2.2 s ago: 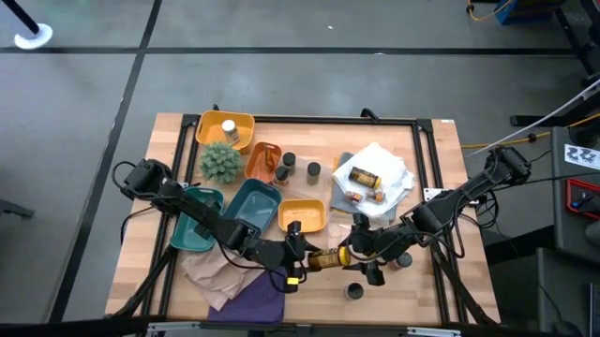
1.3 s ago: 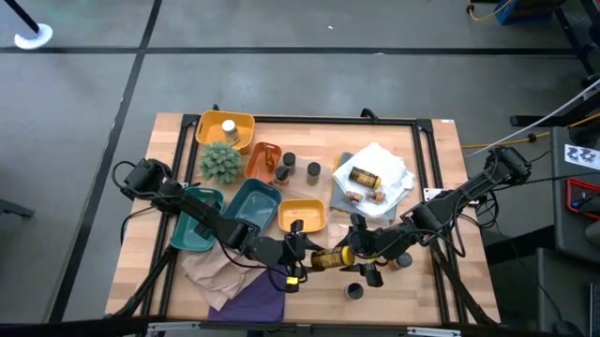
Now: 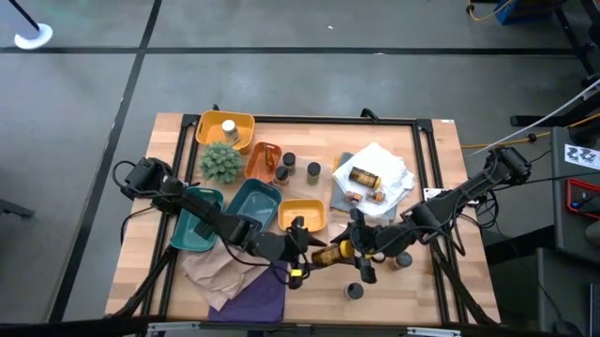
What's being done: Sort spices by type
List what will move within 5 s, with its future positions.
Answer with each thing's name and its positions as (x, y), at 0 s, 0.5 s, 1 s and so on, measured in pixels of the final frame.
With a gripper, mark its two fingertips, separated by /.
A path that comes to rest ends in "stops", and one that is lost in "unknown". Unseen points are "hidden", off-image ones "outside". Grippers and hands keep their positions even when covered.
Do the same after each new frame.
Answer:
large yellow-capped spice bottle: (333, 253) (334, 246) (342, 237) (355, 230) (372, 229) stops
robot's left gripper: (327, 247)/(327, 265) (326, 243)/(326, 262) (314, 231)/(314, 251) (314, 226)/(315, 245) stops
robot's right gripper: (333, 262)/(331, 245) (333, 251)/(332, 235) (341, 241)/(341, 225) (355, 234)/(356, 219) (367, 234)/(368, 220) (370, 234)/(372, 220) (371, 240)/(373, 221) (370, 241)/(371, 222) (368, 229)/(371, 209) (358, 204)/(365, 187) (357, 202)/(364, 185)

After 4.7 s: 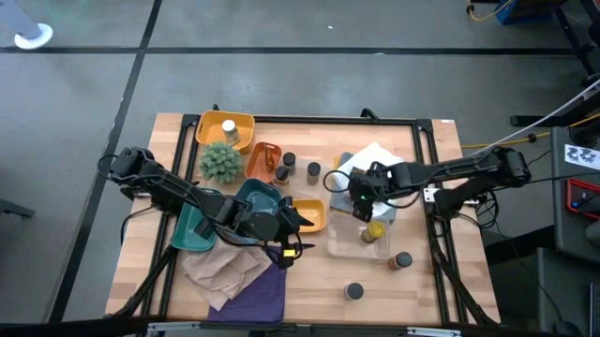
small orange-labelled spice jar: hidden hidden hidden hidden hidden hidden (316, 208) (311, 215) (307, 222) stops
robot's left gripper: (314, 226)/(315, 245) (314, 226)/(315, 245) (314, 226)/(314, 245) (313, 226)/(314, 244) (313, 225)/(313, 245) (313, 225)/(313, 245) (310, 217)/(309, 236) (310, 213)/(310, 232) (310, 213)/(311, 233) (311, 217)/(311, 229) (309, 215)/(309, 227)
robot's right gripper: (355, 202)/(361, 186) (356, 203)/(362, 187) (356, 204)/(362, 189) (355, 205)/(359, 193) (351, 204)/(355, 193) (330, 198)/(333, 186) (318, 217)/(319, 203) (316, 229)/(316, 214) stops

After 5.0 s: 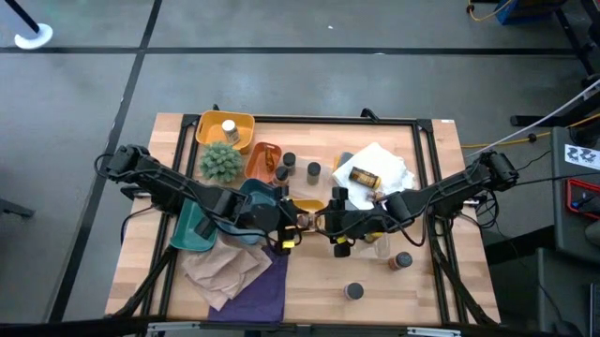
robot's left gripper: (309, 215)/(309, 227) (297, 202)/(301, 212) (293, 209)/(297, 218) (288, 210)/(292, 218) (287, 211)/(292, 219) (288, 211)/(292, 219) (287, 209)/(293, 221) (289, 209)/(296, 221) stops
robot's right gripper: (316, 230)/(316, 213) (328, 228)/(327, 212) (329, 228)/(328, 212) (328, 228)/(327, 212) (328, 228)/(327, 212) (328, 228)/(328, 212) (329, 229)/(328, 213) (338, 224)/(337, 209) (370, 208)/(372, 194) (387, 205)/(390, 192) (381, 203)/(385, 191)

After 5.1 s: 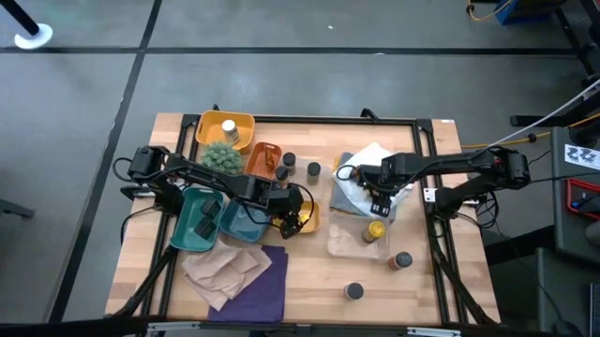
robot's left gripper: (293, 208)/(298, 221) (293, 208)/(298, 221) (293, 208)/(298, 221) (293, 208)/(298, 221) (293, 208)/(298, 221) (293, 208)/(298, 221) (293, 208)/(298, 221) (293, 208)/(298, 221) (293, 208)/(298, 221) (294, 207)/(298, 220) (305, 204)/(306, 219)
robot's right gripper: (379, 201)/(383, 189) (373, 199)/(378, 188) (372, 198)/(379, 187) (372, 197)/(379, 187) (373, 198)/(380, 187) (373, 196)/(379, 186) (372, 200)/(379, 189) (372, 201)/(378, 190) (373, 202)/(378, 193) (365, 201)/(370, 192) (344, 195)/(349, 186)

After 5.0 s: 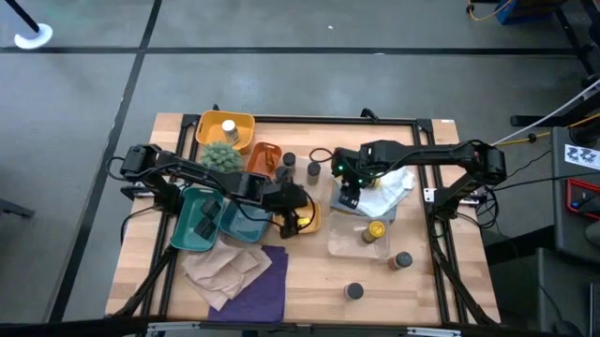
small orange-labelled spice jar: hidden (328, 204) (322, 223) (320, 224) (317, 225) (314, 226) (314, 226) hidden hidden hidden hidden
robot's left gripper: (305, 204)/(306, 219) (317, 204)/(315, 220) (322, 216)/(317, 232) (321, 225)/(315, 241) (322, 225)/(316, 241) (321, 226)/(317, 237) (322, 224)/(317, 236) (317, 226)/(312, 237) (305, 221)/(302, 232) (310, 202)/(309, 213) (311, 209)/(311, 220)
robot's right gripper: (344, 195)/(349, 186) (329, 212)/(329, 201) (324, 231)/(321, 219) (317, 237)/(314, 226) (314, 236)/(312, 226) (314, 236)/(312, 225) (312, 232)/(310, 217) (326, 228)/(327, 212) (329, 220)/(332, 204) (323, 219)/(325, 203) (325, 215)/(326, 197)

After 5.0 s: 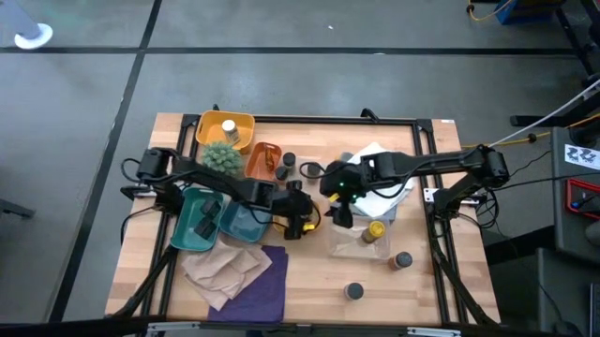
robot's right gripper: (325, 215)/(326, 197) (323, 213)/(324, 196) (323, 214)/(324, 196) (323, 214)/(324, 196) (324, 214)/(324, 196) (346, 211)/(347, 193) (367, 193)/(370, 174) (379, 187)/(387, 171) (376, 179)/(387, 168) (372, 185)/(382, 174) (371, 189)/(379, 178)

